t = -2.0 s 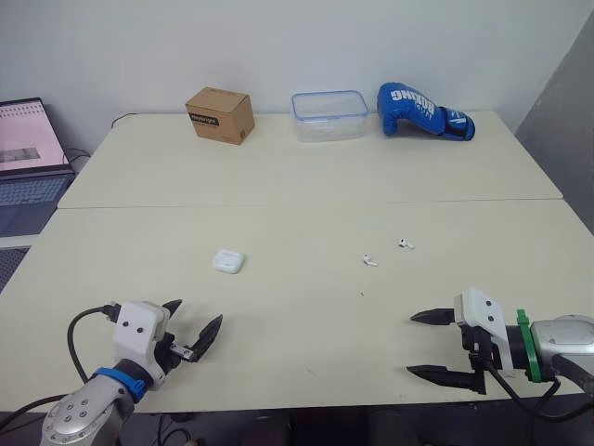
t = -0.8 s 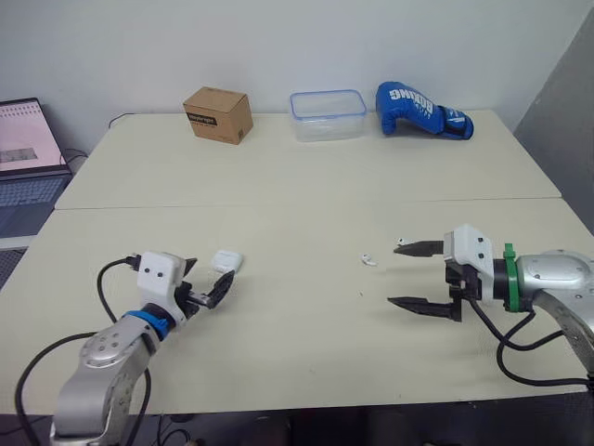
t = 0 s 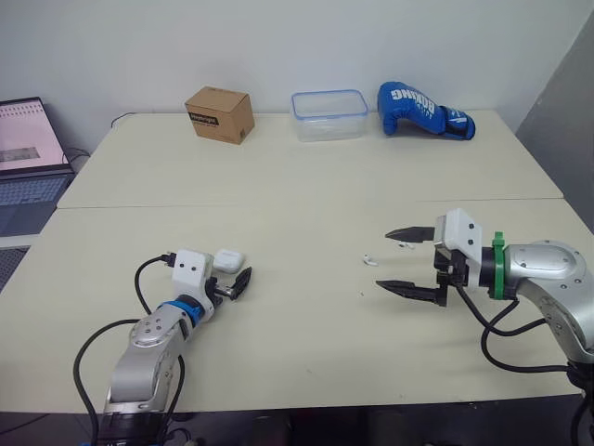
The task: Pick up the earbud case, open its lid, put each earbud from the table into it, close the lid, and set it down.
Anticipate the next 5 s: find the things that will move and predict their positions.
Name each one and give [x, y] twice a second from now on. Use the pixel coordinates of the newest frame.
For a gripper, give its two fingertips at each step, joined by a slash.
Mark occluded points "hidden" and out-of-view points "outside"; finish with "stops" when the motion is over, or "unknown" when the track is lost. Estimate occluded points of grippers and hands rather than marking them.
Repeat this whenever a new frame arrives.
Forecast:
white earbud case: [228, 261] [229, 261] [231, 261] [284, 234] [323, 227] [340, 228] stops
left gripper: [213, 257]/[251, 268] [216, 258]/[245, 264] [218, 258]/[246, 264] [279, 220]/[295, 247] [324, 209]/[330, 246] [343, 208]/[346, 249] [345, 203]/[345, 245] [344, 204]/[344, 245] [343, 205]/[346, 245] [343, 202]/[346, 242] [317, 218]/[323, 267]
right gripper: [385, 236]/[376, 282] [384, 237]/[375, 283] [385, 242]/[376, 287] [366, 234]/[357, 259] [347, 234]/[340, 242] [336, 234]/[329, 233] [334, 236]/[327, 235] [337, 234]/[331, 234] [337, 230]/[331, 228] [338, 228]/[332, 227] [337, 230]/[331, 232]

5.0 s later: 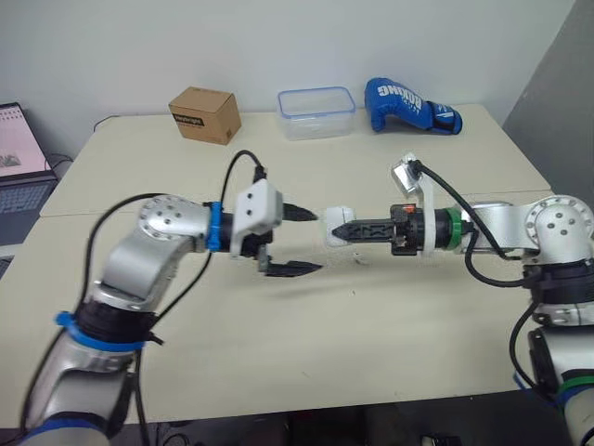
white earbud case: [340, 226] [345, 251] [333, 250] [326, 249] [327, 249] [327, 248] [327, 245] [320, 234] [300, 236] [304, 233] [305, 233]
left gripper: [317, 218]/[323, 267] [297, 216]/[303, 255] [312, 228]/[316, 260] [320, 236]/[324, 262] [320, 238]/[324, 260] [320, 240]/[324, 258] [320, 238]/[324, 254] [313, 227]/[318, 243] [294, 232]/[300, 247] [297, 230]/[304, 245] [299, 231]/[306, 246]
right gripper: [337, 230]/[331, 232] [347, 243]/[343, 263] [336, 241]/[332, 262] [330, 240]/[326, 262] [330, 239]/[326, 261] [330, 239]/[326, 260] [331, 236]/[327, 259] [335, 222]/[329, 250] [329, 217]/[326, 238] [315, 220]/[310, 240] [310, 216]/[305, 236]

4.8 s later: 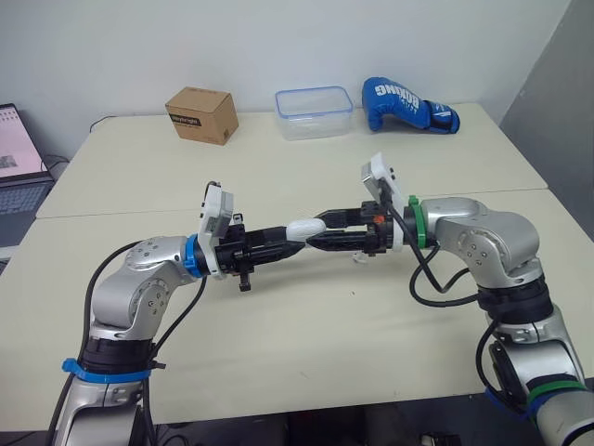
white earbud case: [305, 232] [305, 234] [298, 231] [285, 222] [281, 217] [282, 217] [283, 217] [283, 216] [284, 217] stops
left gripper: [299, 230]/[305, 244] [299, 232]/[306, 248] [291, 232]/[298, 247] [279, 224]/[286, 238] [275, 219]/[282, 233] [277, 219]/[284, 233] [278, 219]/[285, 233] [278, 218]/[285, 232] [278, 219]/[286, 232] stops
right gripper: [311, 220]/[305, 241] [310, 210]/[304, 229] [318, 195]/[314, 214] [350, 208]/[347, 227] [363, 229]/[360, 248] [357, 240]/[354, 260] [354, 249]/[351, 265] [354, 255]/[352, 263] [359, 260]/[357, 268] [377, 275]/[375, 284] [373, 269]/[372, 287]

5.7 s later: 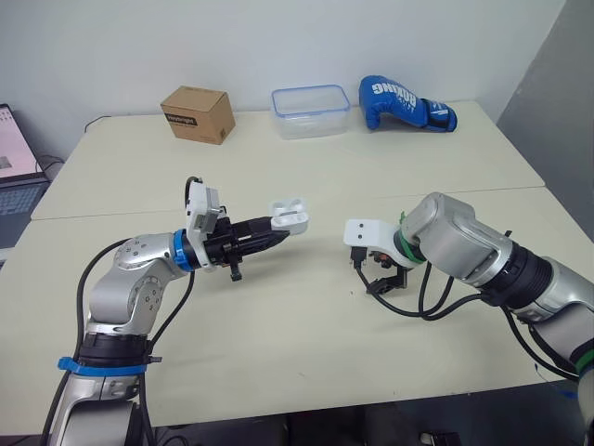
white earbud case: [290, 217] [290, 217] [290, 217] [290, 217] [290, 216] [298, 210] [306, 204] [313, 199] [316, 200] [318, 198] [322, 192]
white earbud: [379, 283] [379, 283] [379, 283] [379, 283] hidden hidden hidden [309, 188] [310, 182] stops
left gripper: [284, 218]/[291, 232] [284, 218]/[291, 232] [284, 218]/[291, 232] [284, 218]/[291, 232] [283, 217]/[290, 231] [292, 211]/[298, 225] [301, 205]/[307, 219] [309, 200]/[314, 214] [310, 200]/[316, 214] [312, 198]/[319, 211] [316, 193]/[322, 206]
right gripper: [368, 261]/[367, 292] [374, 266]/[373, 294] [377, 274]/[376, 295] [377, 278]/[376, 290] [375, 281]/[374, 288] [353, 247]/[349, 255] [331, 214]/[324, 222] [313, 186]/[304, 193] [313, 179]/[304, 184] stops

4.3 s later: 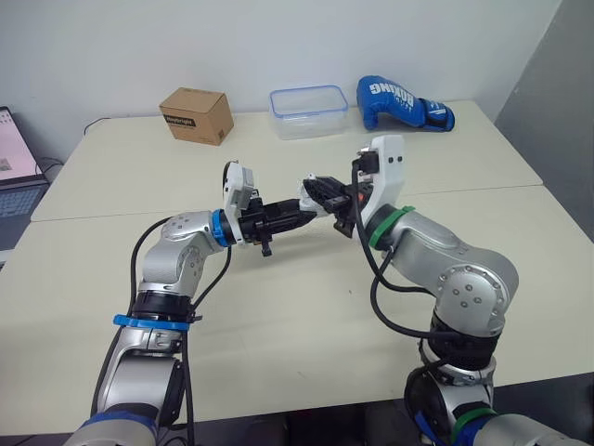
white earbud case: [316, 200] [319, 194] [325, 188] [332, 185] [334, 182] [322, 179] [311, 188] [303, 202] [301, 207] stops
white earbud: [309, 180] [308, 184] [316, 177] [324, 175] [329, 173] [315, 176] [303, 188] [295, 202] stops
left gripper: [311, 201]/[317, 214] [314, 195]/[320, 208] [319, 189]/[326, 203] [325, 186]/[332, 200] [328, 183]/[335, 197] [316, 180]/[323, 194] [305, 190]/[311, 203] [297, 204]/[303, 218] stops
right gripper: [312, 177]/[303, 181] [311, 181]/[302, 185] [318, 176]/[309, 178] [323, 175]/[310, 176] [331, 170]/[313, 175] [355, 152]/[328, 175] [379, 186]/[362, 218] [386, 216]/[381, 247] [385, 224]/[383, 252] [386, 230]/[384, 252] [385, 232]/[384, 247]

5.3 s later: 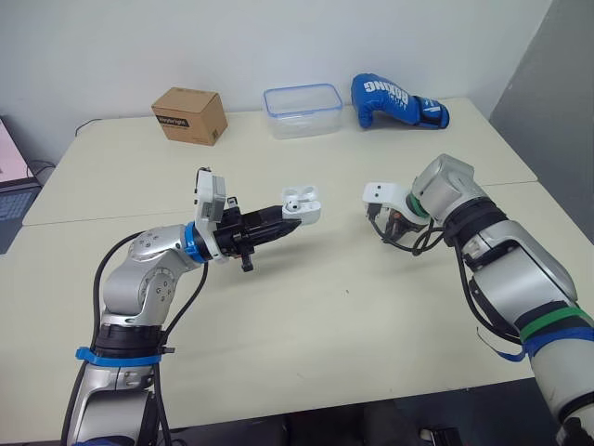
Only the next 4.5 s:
white earbud case: [302, 205] [302, 205] [303, 211] [305, 219] [305, 218] [306, 216] [306, 215] [306, 215] [306, 212] [305, 206]
white earbud: [292, 205] [292, 205] [295, 211] [296, 219] [297, 218] [298, 216] [298, 215] [298, 215] [298, 212] [297, 205]
white earbud: hidden hidden [394, 259] [391, 269] [391, 274] [391, 274] hidden hidden [383, 264] [355, 204]
left gripper: [295, 206]/[302, 220] [295, 206]/[302, 220] [296, 212]/[303, 226] [298, 220]/[305, 234] [299, 219]/[305, 234] [299, 217]/[306, 231] [299, 217]/[306, 231] [299, 217]/[306, 231] [300, 214]/[306, 228] [299, 207]/[306, 220]
right gripper: [385, 233]/[383, 241] [385, 233]/[383, 241] [394, 255]/[396, 264] [391, 263]/[393, 273] [390, 262]/[393, 282] [389, 266]/[391, 285] [390, 268]/[391, 283] [391, 270]/[392, 281] [382, 260]/[382, 269] [356, 200]/[347, 209]

